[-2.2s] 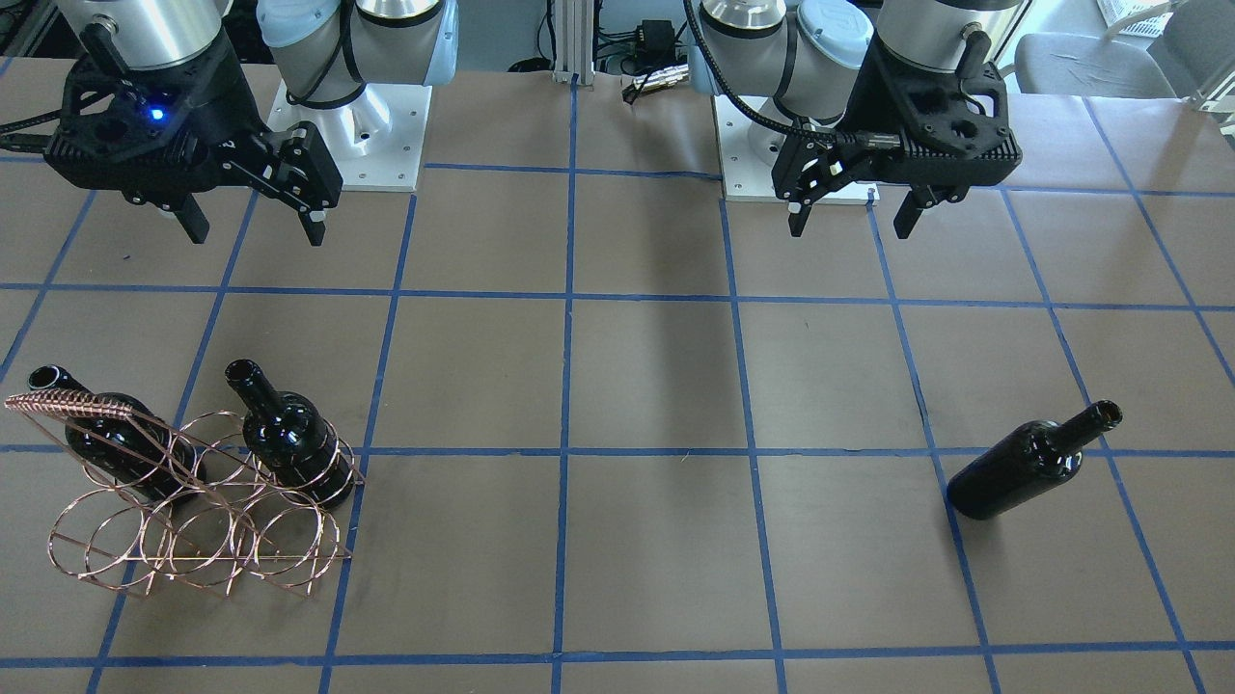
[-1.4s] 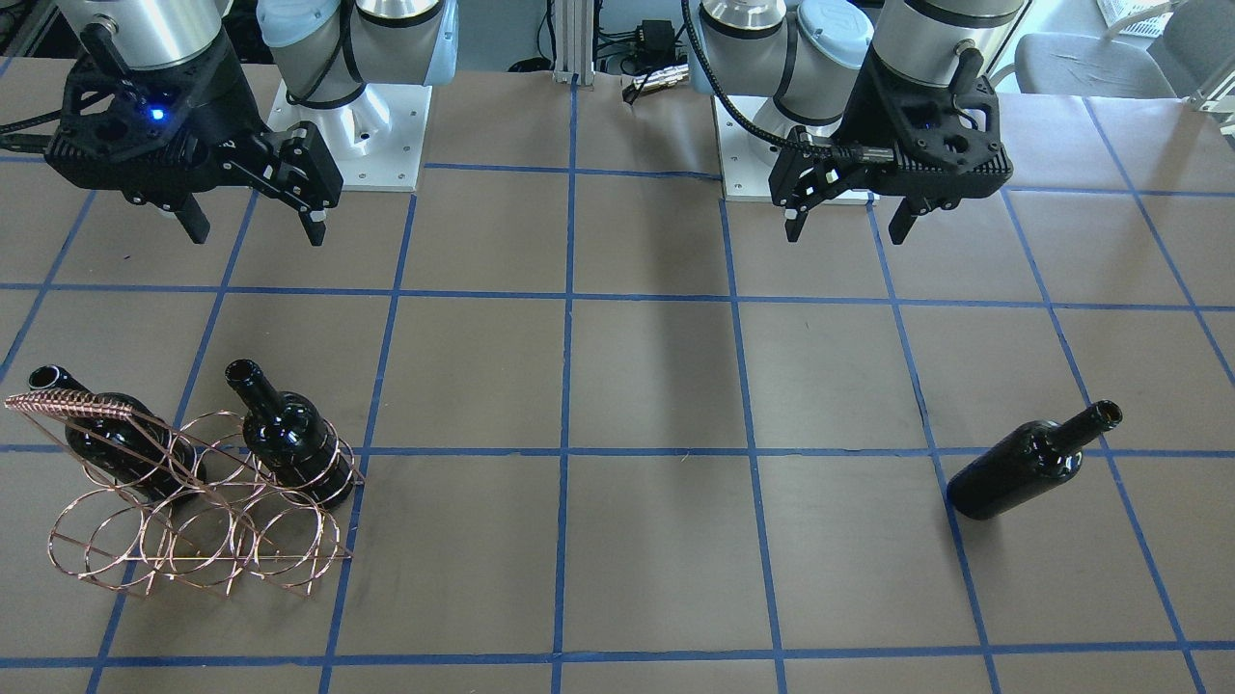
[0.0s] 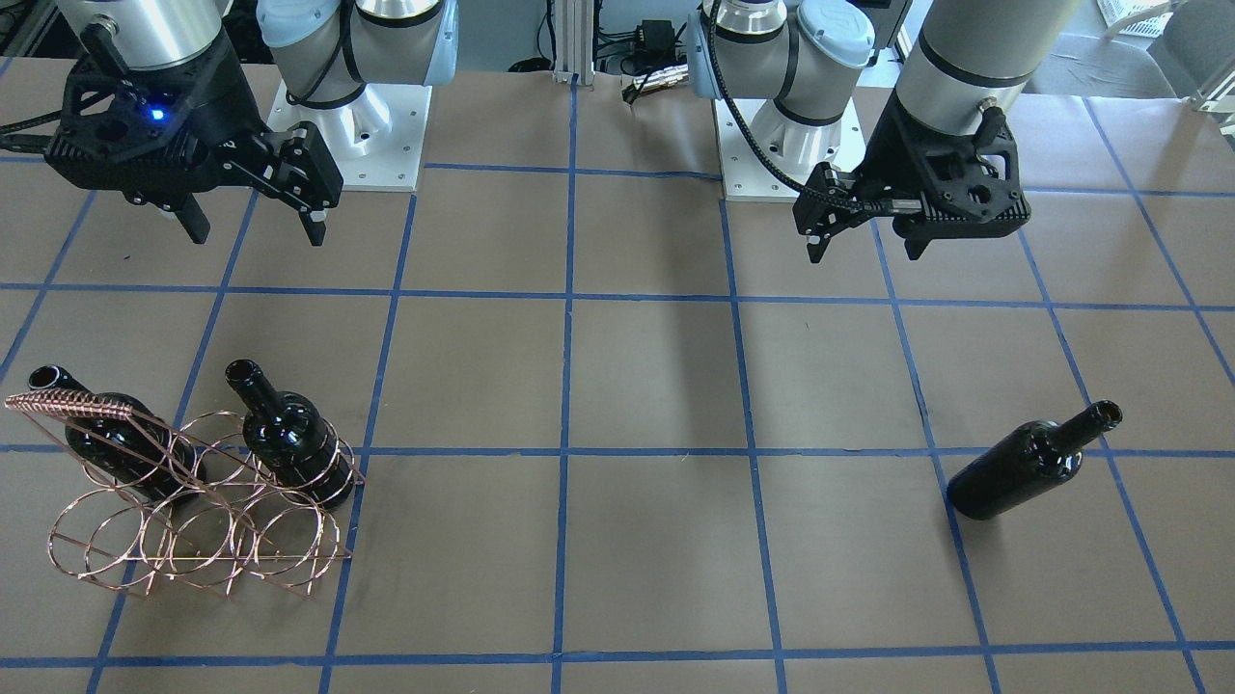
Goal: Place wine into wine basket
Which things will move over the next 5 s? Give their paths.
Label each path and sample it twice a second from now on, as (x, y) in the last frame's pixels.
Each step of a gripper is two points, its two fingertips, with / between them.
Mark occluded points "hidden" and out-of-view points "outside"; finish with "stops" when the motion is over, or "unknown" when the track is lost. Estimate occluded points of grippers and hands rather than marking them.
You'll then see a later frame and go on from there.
robot's left gripper: (903, 253)/(814, 256) (910, 256)/(822, 260) (913, 248)/(823, 251) (921, 252)/(831, 254) (1015, 292)/(926, 297) (1117, 334)/(1031, 345) (1138, 390)/(1054, 401) (1142, 432)/(1059, 439) (1123, 457)/(1050, 462) (1101, 451)/(1049, 455) (1092, 439)/(1049, 442)

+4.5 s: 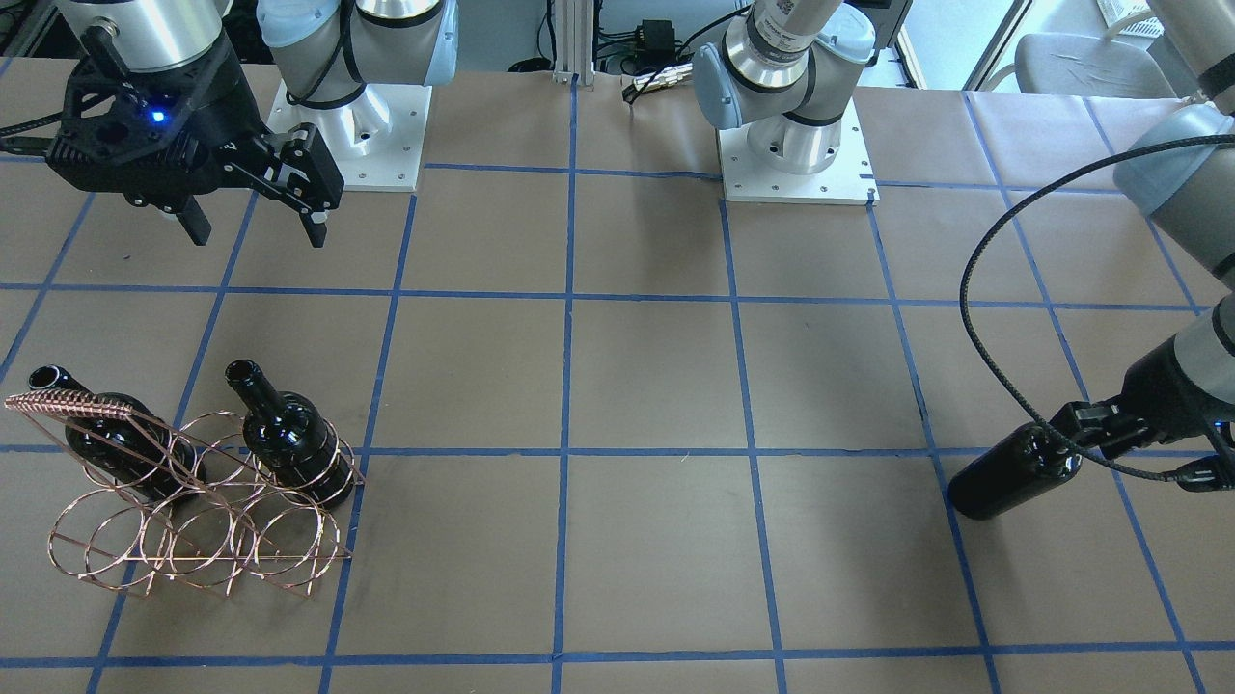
dark wine bottle: (1025, 465) (1025, 465) (1026, 465) (1013, 461) (985, 454) (878, 413) (752, 364) (671, 326) (624, 296) (607, 296) (604, 295)
robot's left gripper: (1102, 452)/(1049, 456) (1092, 440)/(1049, 443) (1092, 437)/(1056, 439) (1081, 439)/(1054, 441) (1050, 423)/(1021, 425) (932, 382)/(902, 385) (786, 324)/(756, 326) (683, 268)/(654, 270) (644, 242)/(616, 242) (626, 249)/(598, 248) (620, 250)/(593, 248)

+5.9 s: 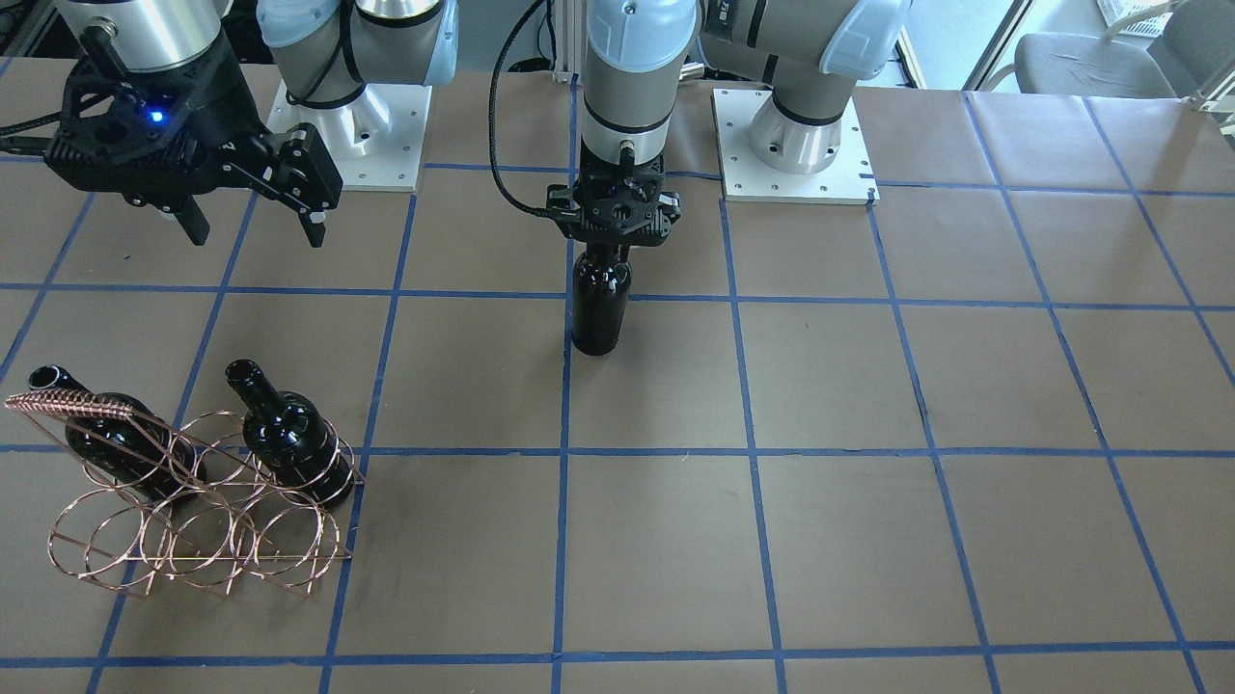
robot's left gripper: (618, 256)/(591, 254) (636, 235)/(556, 226) (754, 254)/(659, 245) (934, 289)/(839, 287) (973, 303)/(885, 307) (976, 298)/(891, 303) (979, 281)/(892, 286) (992, 263)/(901, 264) (1006, 255)/(914, 254) (1002, 241)/(910, 239) (995, 236)/(903, 234)
robot's right gripper: (314, 241)/(206, 237) (314, 241)/(206, 237) (319, 241)/(212, 238) (335, 266)/(230, 266) (439, 265)/(338, 266) (574, 252)/(483, 243) (623, 254)/(542, 240) (637, 266)/(561, 255) (637, 257)/(574, 248) (625, 253)/(583, 247) (608, 253)/(583, 250)

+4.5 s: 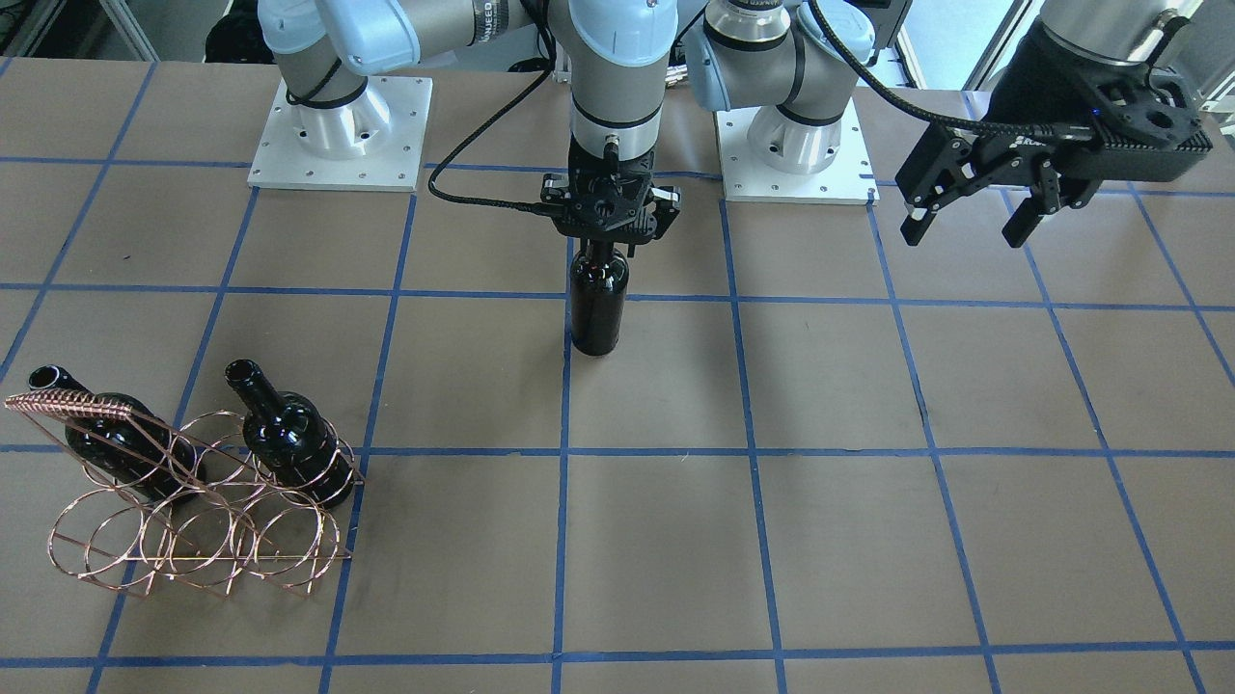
dark wine bottle: (598, 293) (597, 293) (570, 290) (488, 280) (392, 285) (271, 314) (167, 344) (171, 378) (176, 411) (185, 432) (196, 445)
robot's left gripper: (1003, 241)/(910, 239) (995, 236)/(903, 234) (991, 236)/(900, 234) (991, 237)/(900, 236) (976, 230)/(885, 230) (929, 212)/(835, 209) (919, 207)/(824, 203) stops
robot's right gripper: (626, 252)/(583, 247) (607, 253)/(583, 250) (608, 253)/(583, 251) (549, 239)/(521, 236) (354, 226)/(322, 226) (200, 236)/(165, 237) (117, 284)/(78, 285) (106, 343)/(66, 346) (121, 368)/(83, 373) (144, 416)/(109, 421) (145, 429)/(140, 430)

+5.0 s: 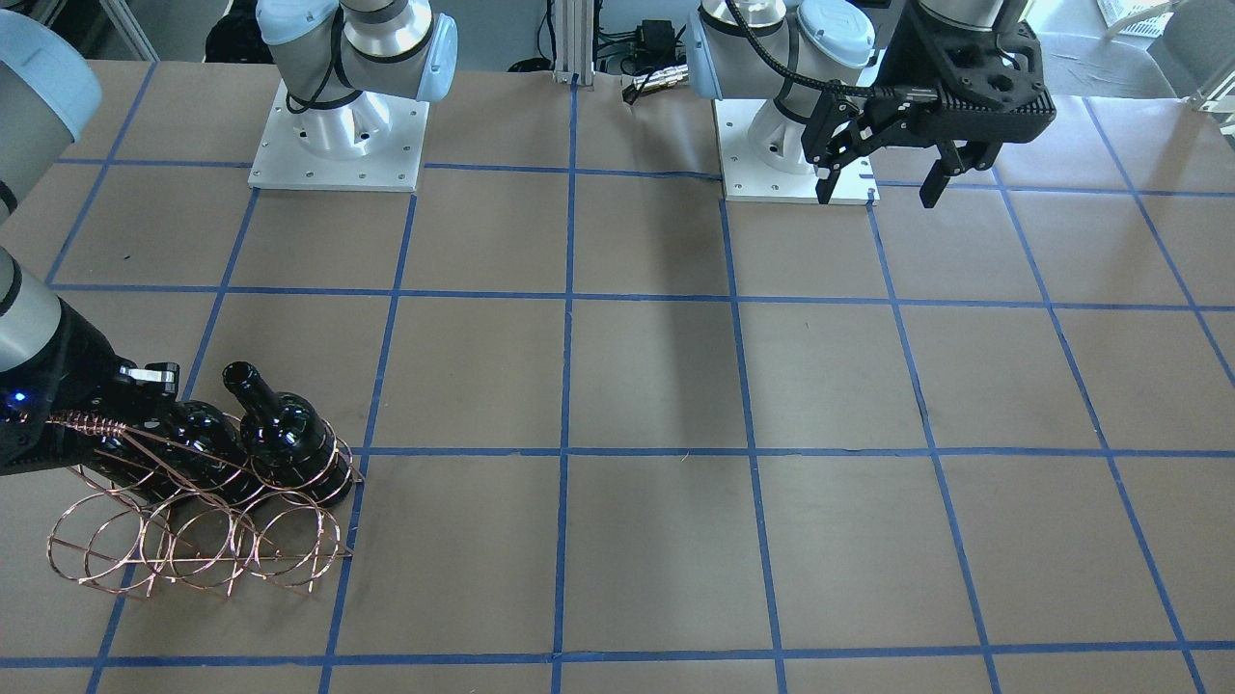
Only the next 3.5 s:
robot's right gripper: (146, 429)/(138, 430) (146, 367)/(67, 374) (155, 199)/(27, 204) (182, 149)/(59, 152) (316, 151)/(207, 145) (349, 162)/(243, 156) (363, 166)/(257, 165) (364, 171)/(258, 169)

